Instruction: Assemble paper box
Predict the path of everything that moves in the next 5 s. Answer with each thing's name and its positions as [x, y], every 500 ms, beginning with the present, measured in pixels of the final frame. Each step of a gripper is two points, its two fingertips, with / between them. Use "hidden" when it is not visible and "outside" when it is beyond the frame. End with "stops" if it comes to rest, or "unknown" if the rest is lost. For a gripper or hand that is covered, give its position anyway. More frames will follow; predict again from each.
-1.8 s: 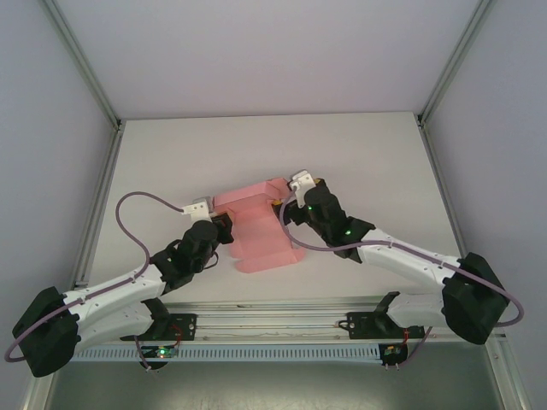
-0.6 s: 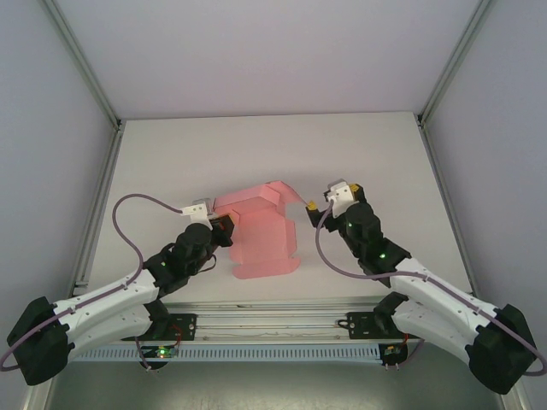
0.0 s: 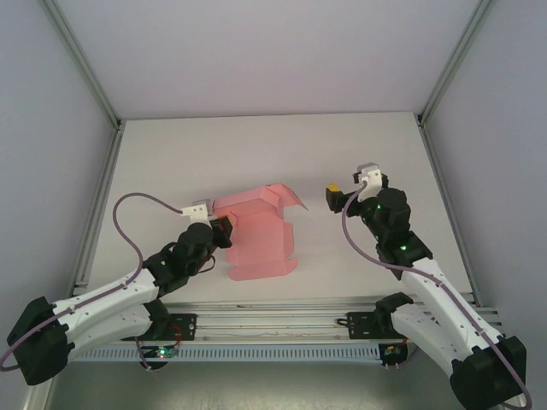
robot's right gripper: [331, 183]/[363, 173] [303, 199]/[326, 181] [290, 207]/[308, 187] [278, 210]/[294, 189] [262, 212]/[278, 192] [266, 213]/[283, 190] [305, 199]/[323, 178] [293, 208]/[299, 195] [283, 213]/[287, 202] [276, 212]/[282, 199] [275, 206]/[282, 196]

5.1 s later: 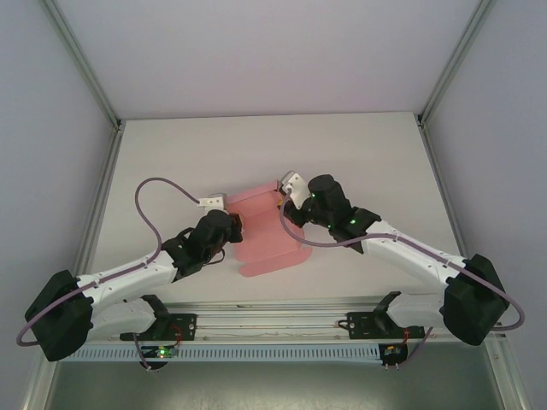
pink paper box: [266, 228] [276, 209] [286, 205] [281, 221] [276, 236] [273, 238] [271, 232] [268, 225] [276, 222] [276, 221] [279, 218]
robot's left gripper: [240, 218]/[240, 218] [247, 209]/[247, 209] [252, 206]/[252, 206] [246, 210]/[246, 210] [247, 204]/[248, 204] [264, 219]/[265, 219] [265, 214]/[265, 215] [269, 199]/[271, 211] [273, 195]/[276, 208] [275, 199]/[277, 210] [276, 209]/[276, 209]
robot's right gripper: [278, 201]/[284, 195] [290, 176]/[290, 176] [297, 169]/[297, 169] [273, 191]/[288, 180] [309, 196]/[338, 180] [331, 196]/[362, 189] [333, 200]/[364, 194] [334, 203]/[365, 197] stops

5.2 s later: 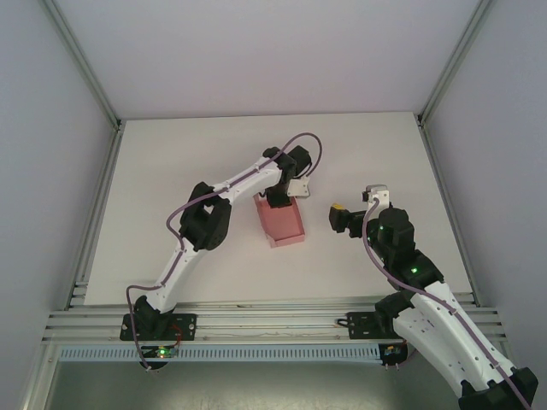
pink paper box: [280, 217] [293, 200] [303, 187] [302, 189] [296, 188] [290, 189] [276, 196] [270, 195] [273, 194] [282, 195] [289, 194]
robot's left gripper: [277, 202]/[277, 203] [271, 142]/[271, 142] [280, 154]/[280, 154] [278, 162]/[279, 162] [266, 159]/[267, 159] [262, 166]/[263, 166] [264, 168]/[265, 169] [258, 169]/[258, 170] [257, 169]/[257, 169] [257, 171]/[258, 171] [260, 167]/[261, 167]
robot's right gripper: [335, 203]/[366, 199] [326, 187]/[355, 189] [320, 172]/[340, 176] [325, 171]/[327, 172] [323, 166]/[323, 166] [317, 169]/[317, 169] [293, 175]/[317, 173] [314, 188]/[338, 188] [300, 187]/[314, 189] [300, 183]/[301, 183] [315, 172]/[315, 172]

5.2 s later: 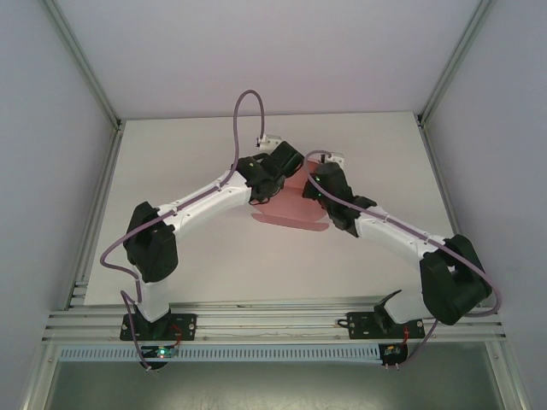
pink paper box: [291, 194] [277, 198] [266, 204] [262, 215] [258, 226] [259, 227] [259, 226] [259, 224] [258, 222] [256, 216] [273, 198]
robot's left gripper: [262, 169]/[263, 169] [258, 169]/[259, 169] [257, 185]/[257, 186] [264, 201]/[264, 201] [269, 211]/[269, 213] [276, 198]/[275, 215] [281, 151]/[293, 182] [174, 187]/[208, 181] [165, 229]/[197, 217] [164, 233]/[195, 219] [171, 230]/[201, 217]
robot's right gripper: [314, 175]/[315, 175] [289, 174]/[309, 175] [333, 183]/[360, 186] [351, 194]/[380, 201] [352, 197]/[381, 204] [351, 199]/[379, 206] [341, 200]/[367, 202] [284, 212]/[306, 196] [261, 219]/[275, 203] [268, 208]/[270, 206] [296, 214]/[298, 214]

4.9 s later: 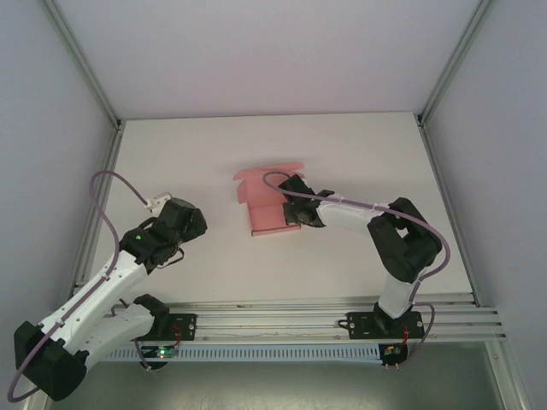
pink paper box: [273, 197] [274, 199] [276, 202] [276, 202] [278, 201] [278, 197] [275, 196] [270, 196] [269, 207] [267, 215] [267, 220]
robot's left gripper: [167, 231]/[197, 218] [197, 218]/[227, 212] [234, 184]/[261, 189] [244, 185]/[263, 193] [249, 186]/[259, 191] [254, 188]/[254, 188] [250, 183]/[251, 183] [248, 188]/[248, 188] [248, 198]/[248, 198] [248, 203]/[249, 203] [240, 216]/[245, 216]
robot's right gripper: [293, 210]/[294, 210] [297, 217]/[302, 217] [297, 183]/[326, 177] [292, 183]/[307, 170] [298, 187]/[306, 179] [303, 181]/[304, 180] [297, 175]/[297, 175] [290, 178]/[290, 178] [290, 189]/[290, 189] [290, 196]/[290, 196] [288, 204]/[289, 204]

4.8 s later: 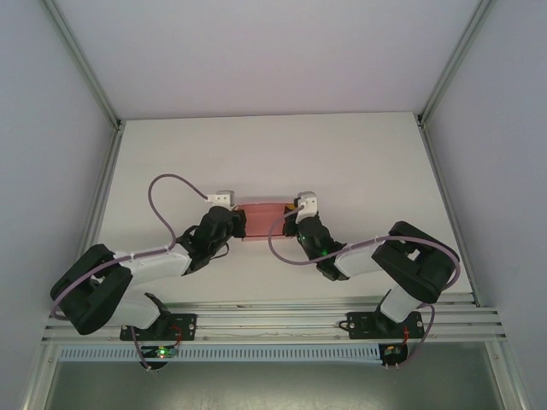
robot's left gripper: [243, 212]/[244, 212] [227, 221]/[250, 220] [209, 217]/[238, 211] [222, 215]/[247, 202] [236, 216]/[253, 207] [243, 216]/[255, 210] [249, 216]/[254, 213] [247, 215]/[247, 215] [243, 217]/[243, 217] [243, 217]/[243, 217] [236, 217]/[246, 211]
robot's right gripper: [289, 203]/[290, 203] [292, 205]/[293, 205] [291, 207]/[292, 207] [288, 212]/[291, 211] [289, 221]/[294, 219] [290, 234]/[307, 227] [304, 235]/[331, 229] [308, 213]/[333, 217] [281, 214]/[299, 217] [278, 210]/[288, 214] [278, 208]/[284, 212]

